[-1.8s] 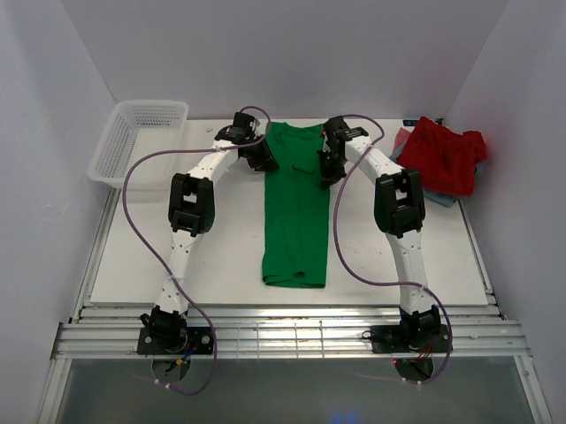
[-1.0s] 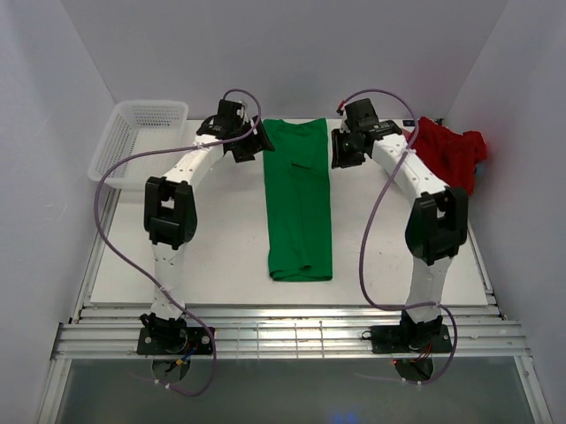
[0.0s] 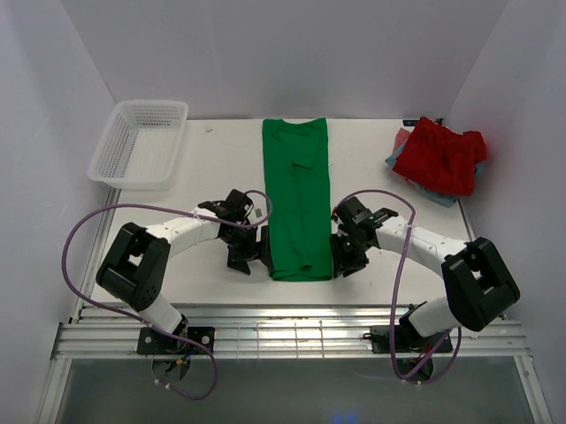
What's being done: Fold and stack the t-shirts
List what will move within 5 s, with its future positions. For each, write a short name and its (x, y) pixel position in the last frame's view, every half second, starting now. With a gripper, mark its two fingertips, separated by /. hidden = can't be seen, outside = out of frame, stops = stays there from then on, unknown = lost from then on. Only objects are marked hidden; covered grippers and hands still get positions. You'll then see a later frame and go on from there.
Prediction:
green t-shirt: (298, 201) (298, 201) (298, 201) (298, 201) (297, 192) (296, 183) (296, 178) (296, 169) (296, 166) stops
robot's left gripper: (251, 272)/(273, 268) (261, 268)/(281, 263) (267, 268)/(287, 262) (270, 270)/(288, 265) (272, 276)/(272, 276) (280, 245)/(280, 245) (278, 215)/(278, 215) (274, 180)/(274, 180) (272, 175)/(272, 175) (256, 146)/(272, 140) (292, 166)/(292, 166)
robot's right gripper: (335, 275)/(343, 274) (328, 271)/(336, 270) (324, 270)/(335, 269) (323, 273)/(330, 272) (325, 273)/(325, 273) (318, 249)/(318, 249) (320, 223)/(320, 223) (320, 182)/(320, 182) (323, 180)/(323, 180) (326, 153)/(338, 152) (313, 147)/(313, 147)

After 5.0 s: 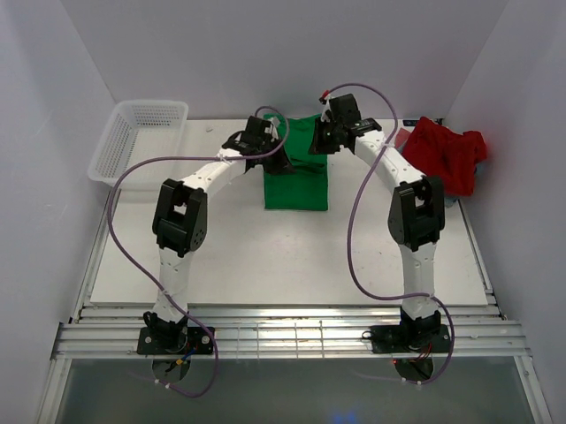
green t-shirt: (295, 163) (295, 164) (294, 173) (293, 189) (293, 195) stops
robot's left gripper: (295, 171)/(295, 171) (300, 201)/(300, 201) (294, 215)/(294, 215) (292, 241)/(292, 241) (299, 246)/(299, 246) (267, 227)/(287, 226) (247, 244)/(268, 241) (245, 240)/(265, 237) (250, 237)/(269, 235) (259, 238)/(268, 236) (265, 244)/(265, 244)
robot's right gripper: (310, 151)/(310, 151) (302, 171)/(302, 171) (300, 175)/(300, 175) (302, 190)/(302, 190) (308, 179)/(310, 179) (317, 212)/(333, 211) (312, 234)/(328, 234) (310, 241)/(327, 241) (310, 244)/(326, 244) (310, 244)/(320, 244) (311, 247)/(311, 247)

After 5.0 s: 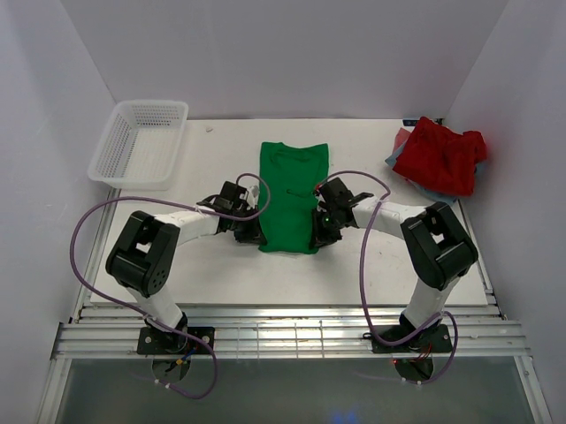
green t-shirt: (292, 199) (288, 227) (291, 205) (287, 196) (290, 183) (298, 172) (303, 167) (303, 167) (303, 167) (303, 169) (300, 179)
robot's left gripper: (265, 244)/(265, 244) (259, 278)/(259, 278) (269, 222)/(269, 222) (264, 202)/(264, 202) (264, 175)/(264, 175) (273, 158)/(273, 158) (277, 129)/(288, 126) (287, 145)/(297, 142) (284, 165)/(295, 161) (284, 168)/(294, 164) (278, 190)/(287, 187)
robot's right gripper: (311, 247)/(311, 247) (320, 272)/(320, 272) (316, 240)/(316, 240) (309, 209)/(309, 209) (312, 189)/(312, 189) (320, 177)/(320, 177) (338, 156)/(350, 156) (320, 157)/(332, 157) (318, 181)/(341, 184) (329, 184)/(350, 193) (329, 185)/(346, 197)

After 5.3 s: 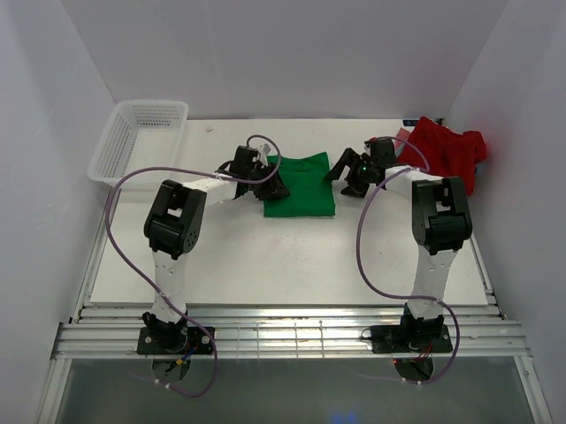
green t-shirt: (299, 187) (299, 192) (297, 195) (296, 196) (338, 179) (379, 156) (421, 133) (446, 148) (443, 160) stops
robot's left gripper: (280, 199)/(289, 196) (282, 202)/(290, 199) (281, 205)/(289, 203) (280, 206)/(288, 204) (272, 191)/(281, 189) (268, 198)/(277, 195) (269, 201)/(277, 198) (269, 204)/(278, 202) (268, 210)/(276, 208) (266, 215)/(275, 212) (265, 214)/(276, 211)
robot's right gripper: (325, 179)/(341, 192) (295, 184)/(313, 191) (302, 199)/(312, 201) (301, 200)/(307, 201) (334, 161)/(340, 161) (381, 152)/(387, 152) (428, 121)/(436, 122) (461, 135)/(469, 137) (449, 170)/(456, 172) (459, 159)/(465, 160) (446, 162)/(474, 171)

